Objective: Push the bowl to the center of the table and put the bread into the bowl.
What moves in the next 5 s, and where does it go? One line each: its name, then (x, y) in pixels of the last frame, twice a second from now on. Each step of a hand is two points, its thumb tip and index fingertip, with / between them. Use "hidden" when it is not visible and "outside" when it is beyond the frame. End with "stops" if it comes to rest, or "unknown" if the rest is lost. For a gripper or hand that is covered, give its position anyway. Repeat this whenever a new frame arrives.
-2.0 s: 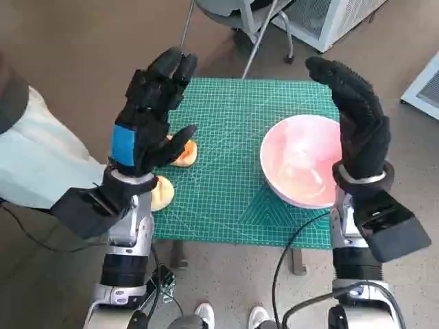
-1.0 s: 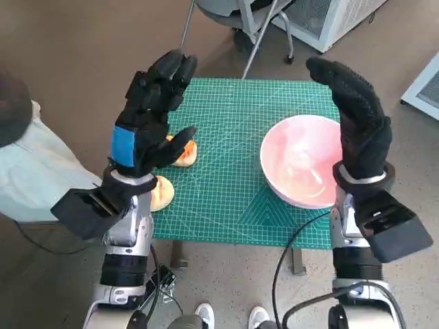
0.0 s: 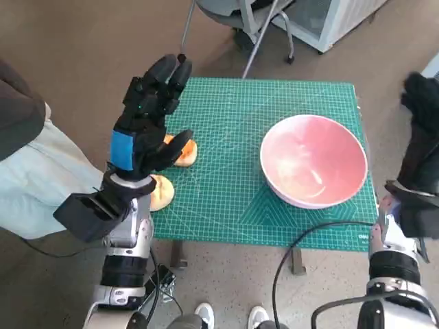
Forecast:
pink bowl: (313, 162) (313, 162) (313, 162) (298, 160) (275, 155) (261, 152) stops
left robot hand: (190, 132)/(188, 62) (189, 132)/(187, 62) (187, 136)/(184, 66) (179, 137)/(174, 70) (165, 145)/(158, 76) (163, 147)/(152, 82) (155, 145)/(145, 84) (158, 139)/(163, 88) (166, 145)/(182, 105) (168, 153)/(185, 121) (170, 159)/(184, 133)
right robot hand: (438, 118)/(409, 77) (437, 137)/(403, 112) (399, 149)/(370, 139) (378, 141)/(350, 134) (368, 123)/(338, 115) (355, 112)/(324, 106) (383, 104)/(350, 95) (411, 93)/(357, 61) (423, 123)/(333, 65) (424, 139)/(326, 71) (422, 143)/(327, 74)

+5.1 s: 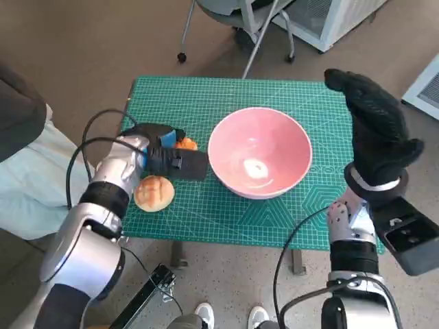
oblong striped bread: (173, 149) (172, 153) (168, 137) (173, 105) (210, 106) (246, 112) (263, 143) (261, 160) (259, 162) (261, 161) (263, 162)
left robot hand: (171, 160)/(183, 136) (171, 163)/(181, 139) (165, 146)/(174, 120) (167, 117)/(181, 84) (198, 119)/(220, 86) (229, 125)/(258, 93) (240, 142)/(268, 112) (221, 146)/(256, 98) (174, 162)/(212, 106) (148, 185)/(183, 135) (142, 205)/(175, 165)
right robot hand: (421, 144)/(327, 75) (420, 144)/(328, 75) (418, 143)/(326, 75) (416, 144)/(324, 76) (415, 145)/(322, 78) (415, 147)/(320, 80) (423, 154)/(326, 84) (423, 156)/(326, 85) (423, 154)/(327, 85) (419, 152)/(323, 86) (412, 148)/(317, 89)

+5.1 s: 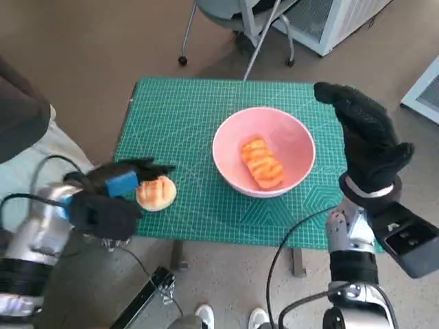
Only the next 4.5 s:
round bread bun: (154, 193) (158, 187) (160, 166) (184, 124) (229, 96) (254, 135) (237, 167) stops
left robot hand: (141, 208)/(174, 169) (154, 203)/(183, 167) (155, 183)/(180, 149) (177, 145)/(205, 106) (220, 119)/(256, 77) (249, 142)/(285, 108) (249, 134)/(274, 84) (244, 102)/(254, 21) (227, 103)/(229, 22) (210, 104)/(204, 24)
right robot hand: (412, 148)/(316, 89) (416, 147)/(319, 88) (422, 148)/(324, 86) (421, 145)/(323, 83) (415, 143)/(319, 82) (416, 146)/(320, 82) (421, 145)/(326, 79) (427, 131)/(333, 66) (427, 113)/(333, 49) (426, 96)/(332, 32)

